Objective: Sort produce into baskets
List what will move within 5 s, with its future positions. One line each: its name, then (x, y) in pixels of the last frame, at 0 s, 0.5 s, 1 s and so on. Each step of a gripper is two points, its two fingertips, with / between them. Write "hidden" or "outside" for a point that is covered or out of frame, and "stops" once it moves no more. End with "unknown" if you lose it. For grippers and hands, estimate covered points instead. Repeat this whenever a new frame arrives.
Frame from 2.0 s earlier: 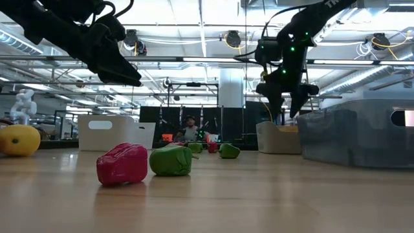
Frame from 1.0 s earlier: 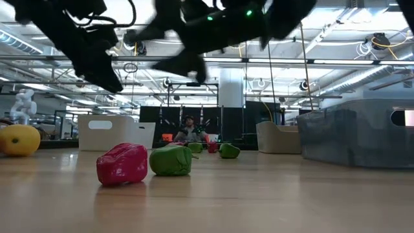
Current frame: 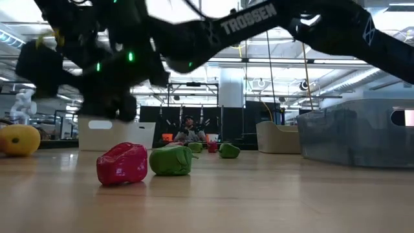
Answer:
robot's left gripper: (95, 76)/(100, 73) (59, 83)/(57, 74) (36, 107)/(23, 98) (39, 125)/(30, 118) (40, 111)/(17, 102) (82, 89)/(54, 79) (48, 95)/(10, 89) (39, 104)/outside (30, 123)/outside (34, 131)/outside (38, 103)/(2, 101)
robot's right gripper: (37, 96)/(74, 111) (18, 107)/(62, 116) (78, 90)/(107, 92) (123, 78)/(146, 75) (121, 76)/(145, 74) (125, 77)/(147, 74) (124, 76)/(146, 72) (122, 75)/(145, 71) (122, 75)/(144, 70) (114, 70)/(138, 67) (114, 70)/(137, 67)

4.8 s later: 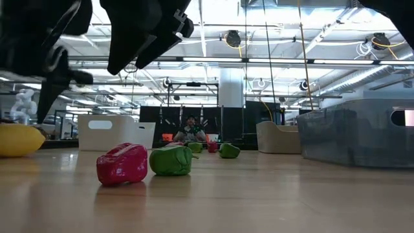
yellow lemon: (16, 140) (16, 140) (16, 140) (16, 140) (17, 140) (18, 140) (30, 135) (146, 67) (195, 82) (245, 97) (274, 107)
robot's left gripper: (40, 121)/outside (25, 95)/(11, 97) (26, 101)/(22, 102) (15, 108)/(23, 110) (6, 129)/(15, 135) (3, 148)/(7, 154) (32, 143)/(32, 144) (150, 76)/(155, 73) (229, 70)/(236, 62) (272, 104)/(281, 98) (272, 111)/(282, 106)
robot's right gripper: (114, 70)/(138, 67) (121, 74)/(142, 69) (147, 77)/(163, 62) (146, 73)/(160, 57) (145, 73)/(160, 57) (151, 75)/(164, 59) (187, 82)/(186, 62) (260, 51)/(256, 44) (307, 78)/(316, 79) (314, 83)/(324, 83) (313, 83)/(323, 82)

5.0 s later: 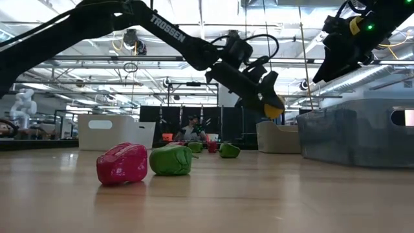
green bell pepper: (195, 148) (195, 148) (195, 148) (195, 148) (195, 148) (195, 148) (195, 148) (195, 148) (194, 148) (191, 146) (166, 106)
robot's left gripper: (272, 111)/(282, 106) (270, 108)/(283, 101) (249, 71)/(260, 64) (195, 81)/(201, 76) (201, 118)/(207, 120) (199, 142)/(205, 143) (196, 144)/(201, 145) (196, 154)/(200, 156) (196, 151)/(198, 152) (194, 150)/(196, 150) (172, 107)/(174, 108)
robot's right gripper: (313, 83)/(323, 82) (312, 82)/(322, 82) (306, 77)/(317, 79) (286, 65)/(292, 71) (273, 79)/(277, 77) stops

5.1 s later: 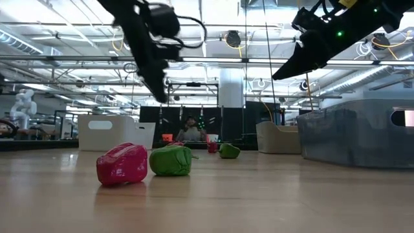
green bell pepper: (160, 96) (129, 95) hidden hidden hidden hidden hidden hidden hidden hidden hidden
robot's left gripper: (161, 100)/(162, 101) (128, 97)/(131, 99) (123, 98)/(128, 101) (91, 95)/(98, 93) (12, 115)/(28, 121) outside outside outside (73, 112)/(76, 112) (109, 97)/(112, 99) (116, 98)/(122, 100)
robot's right gripper: (272, 78)/(276, 79) (272, 78)/(276, 79) (272, 79)/(276, 79) (272, 78)/(276, 79) (271, 97)/(270, 95) (255, 96)/(251, 94) (249, 101)/(246, 98) (248, 100)/(246, 98) (245, 95)/(244, 94) (245, 95)/(246, 97) (247, 98)/(248, 101)

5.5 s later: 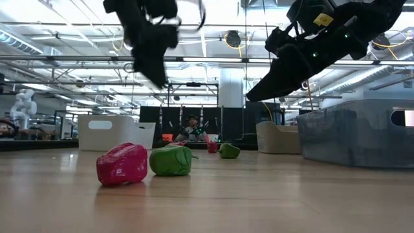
green bell pepper: (171, 161) (171, 161) (171, 161) (171, 161) (170, 161) (173, 150) (176, 97) (151, 65) (122, 100) hidden hidden
robot's left gripper: (162, 88)/(166, 83) (196, 78)/(189, 65) (207, 127)/(200, 120) (194, 141)/(191, 136) (179, 163)/(172, 162) (179, 172)/(173, 173) (190, 86)/(189, 84) (145, 77)/(146, 78) (118, 104)/(121, 106) (140, 100)/(147, 100) (217, 84)/(220, 79)
robot's right gripper: (246, 97)/(248, 101) (243, 88)/(246, 98) (260, 78)/(254, 95) (263, 77)/(256, 94) (263, 76)/(255, 94) (262, 75)/(255, 93) (262, 75)/(255, 93) (263, 76)/(254, 91) (255, 75)/(249, 89) stops

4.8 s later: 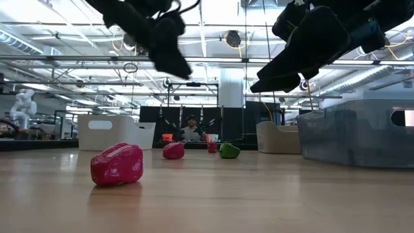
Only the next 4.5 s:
robot's left gripper: (190, 79)/(192, 73) (233, 119)/(240, 119) (229, 151)/(238, 154) (229, 152)/(237, 155) (229, 141)/(232, 142) (174, 84)/(177, 85) (131, 91)/(133, 93) (130, 89)/(134, 94) (157, 63)/(163, 62) (186, 29)/(186, 17)
robot's right gripper: (256, 76)/(249, 90) (256, 77)/(250, 91) (258, 79)/(251, 93) (258, 79)/(251, 93) (258, 78)/(252, 94) (263, 68)/(255, 89) (253, 43)/(246, 69) (246, 47)/(248, 72) (255, 10)/(255, 48) outside

